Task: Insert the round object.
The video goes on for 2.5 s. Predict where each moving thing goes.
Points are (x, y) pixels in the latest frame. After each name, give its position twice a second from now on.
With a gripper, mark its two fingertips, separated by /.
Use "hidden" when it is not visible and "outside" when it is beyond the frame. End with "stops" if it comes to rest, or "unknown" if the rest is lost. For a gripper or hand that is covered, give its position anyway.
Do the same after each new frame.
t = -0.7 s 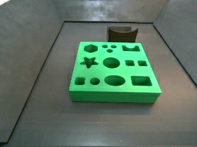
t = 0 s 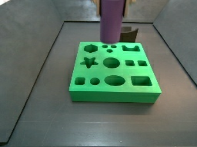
purple cylinder: (111, 18) (114, 40) (111, 49) (117, 48) (114, 53) (111, 57)
robot gripper: (99, 16)/(124, 17) (103, 38)/(125, 41) (100, 48)/(121, 49) (107, 47)/(127, 47) (104, 53)/(123, 53) (102, 58)/(120, 57)

